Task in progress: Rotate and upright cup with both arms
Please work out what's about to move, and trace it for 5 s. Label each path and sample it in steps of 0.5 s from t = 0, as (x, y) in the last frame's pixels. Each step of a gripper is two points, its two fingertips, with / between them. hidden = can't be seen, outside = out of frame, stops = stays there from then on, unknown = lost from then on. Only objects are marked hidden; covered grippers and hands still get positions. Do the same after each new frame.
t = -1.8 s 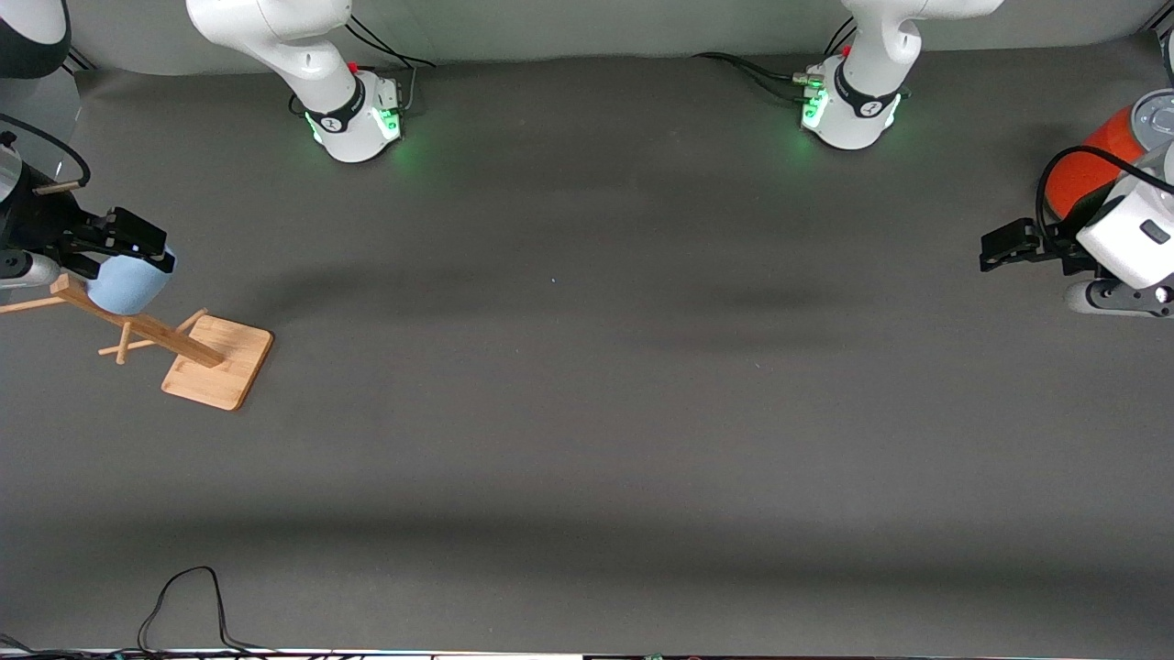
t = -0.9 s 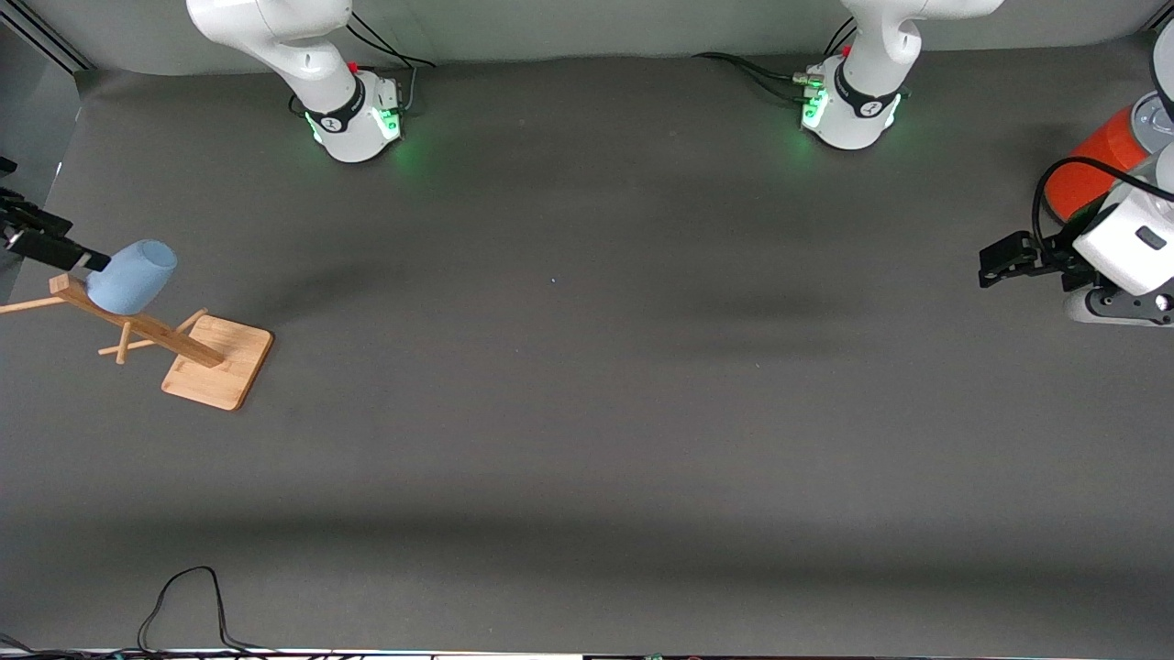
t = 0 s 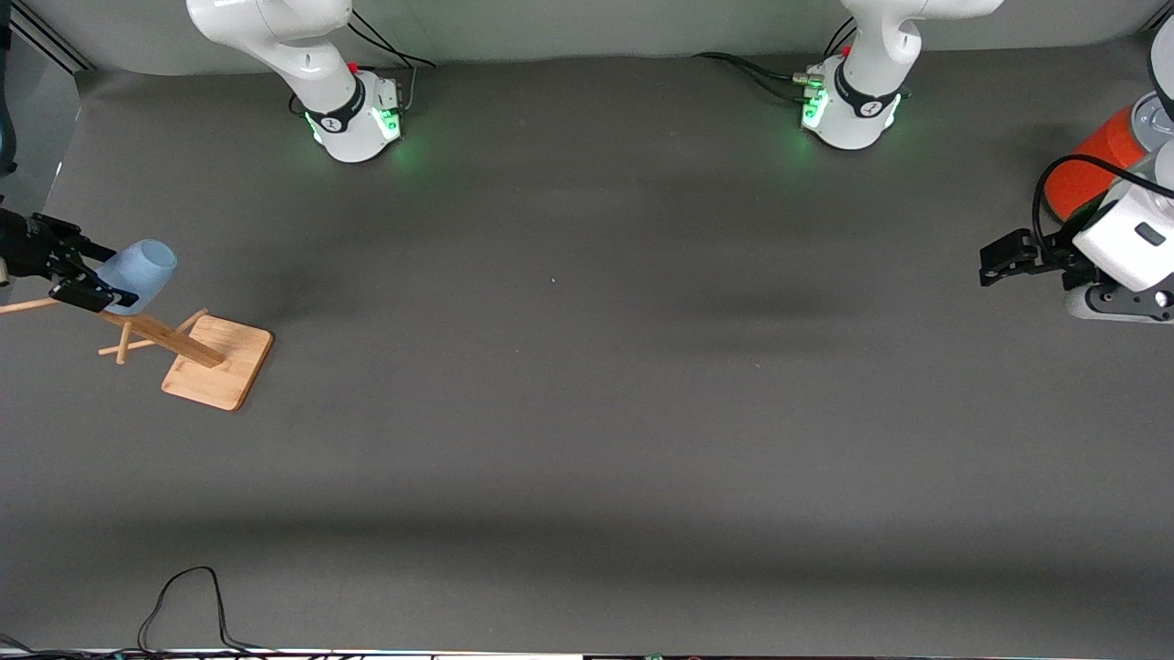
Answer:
light blue cup: (132, 277) (137, 280) (132, 272) (191, 267) (251, 262) (405, 302) (521, 318) (578, 326) (601, 315) (609, 323) (617, 337)
robot's left gripper: (986, 279)/(1063, 283) (985, 279)/(1062, 283) (984, 278)/(1062, 283) (984, 278)/(1061, 283) (983, 278)/(1061, 282) (983, 277)/(1061, 282) (984, 277)/(1061, 282) (983, 277)/(1061, 282) (983, 275)/(1060, 280) (982, 274)/(1059, 280) (938, 270)/(1017, 277)
robot's right gripper: (114, 259)/(133, 299) (130, 266)/(144, 301) (126, 258)/(140, 293) (135, 240)/(148, 281) (242, 245)/(255, 290) (400, 291)/(414, 335) (517, 299)/(529, 341) (568, 307)/(574, 346) (591, 294)/(598, 332) (582, 308)/(594, 350) (488, 332)/(520, 374)

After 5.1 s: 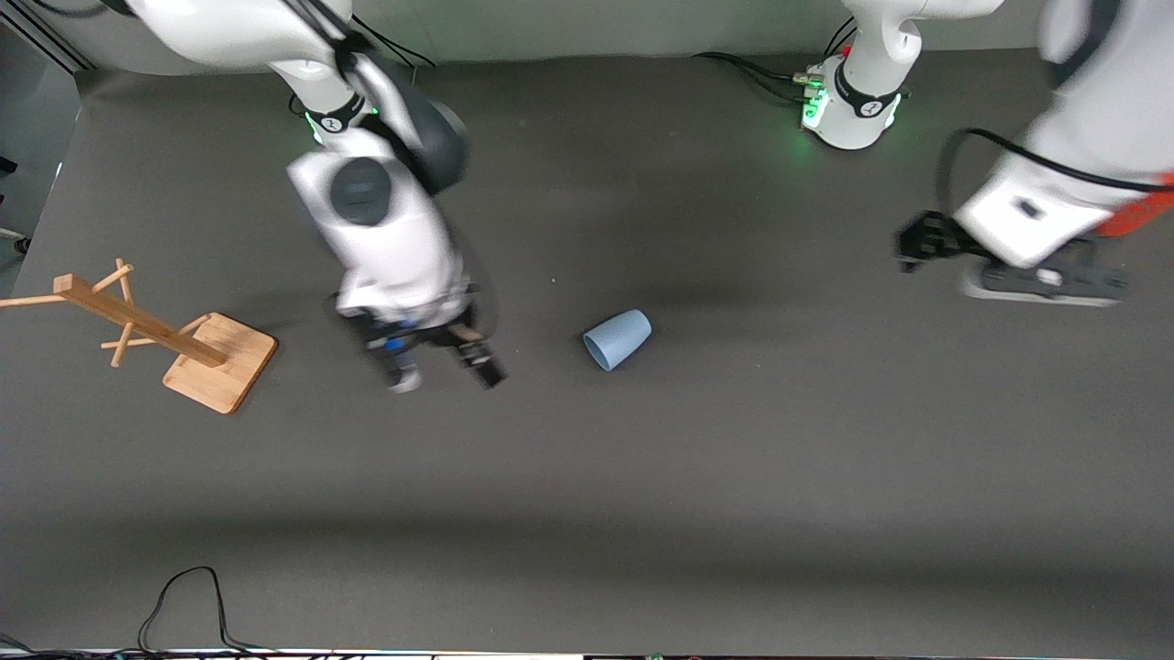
robot's left gripper: (914, 267)/(993, 272) (712, 281)/(782, 276) (658, 331)/(719, 327) (630, 332)/(686, 333) (583, 360)/(633, 352) (601, 371)/(646, 365) (622, 363)/(635, 362) (623, 356)/(630, 357) (628, 368)/(633, 368) (622, 363)/(628, 364) (625, 355)/(631, 356)
robot's right gripper: (461, 338)/(495, 380) (249, 339)/(301, 364) (99, 305)/(159, 317) (108, 302)/(169, 311) (110, 302)/(171, 311) (102, 301)/(165, 311) (95, 300)/(160, 310) stops

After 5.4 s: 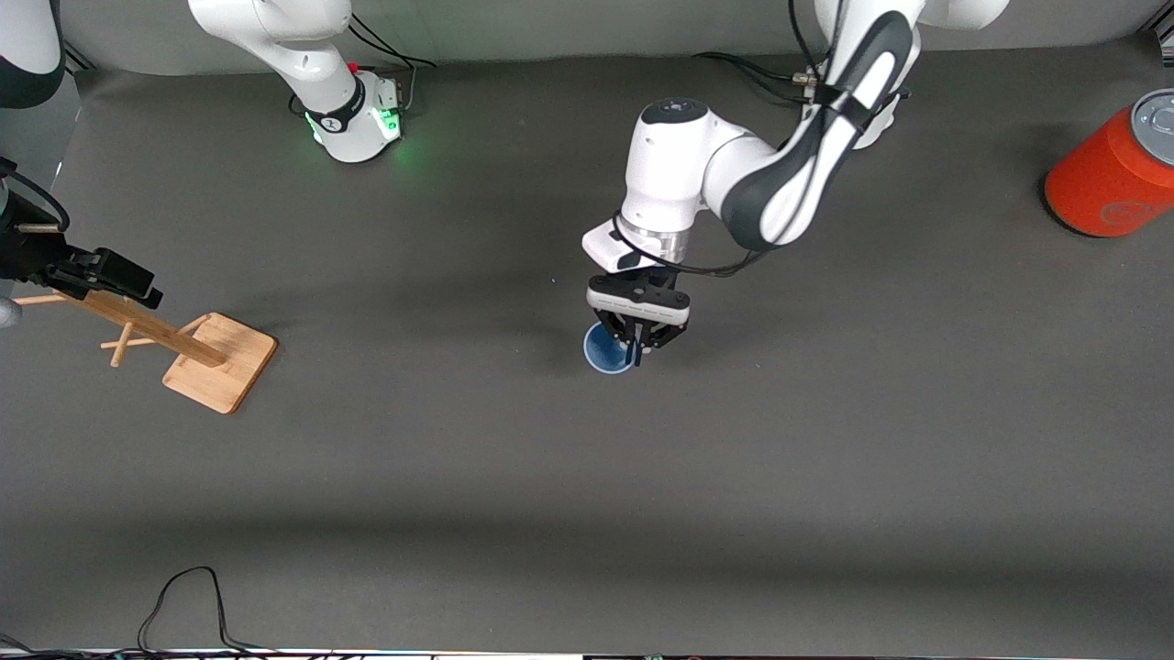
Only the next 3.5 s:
robot's left gripper: (628, 360)/(634, 362) (629, 378)/(634, 379) (618, 373)/(624, 374) (588, 362)/(629, 370) (600, 368)/(657, 375) (629, 369)/(692, 379) (741, 368)/(812, 384) (907, 341)/(987, 350)
robot's right gripper: (89, 293)/(155, 302) (87, 293)/(157, 302) (92, 299)/(162, 307) (113, 299)/(180, 306) (136, 302)/(200, 303) (144, 302)/(206, 302) stops

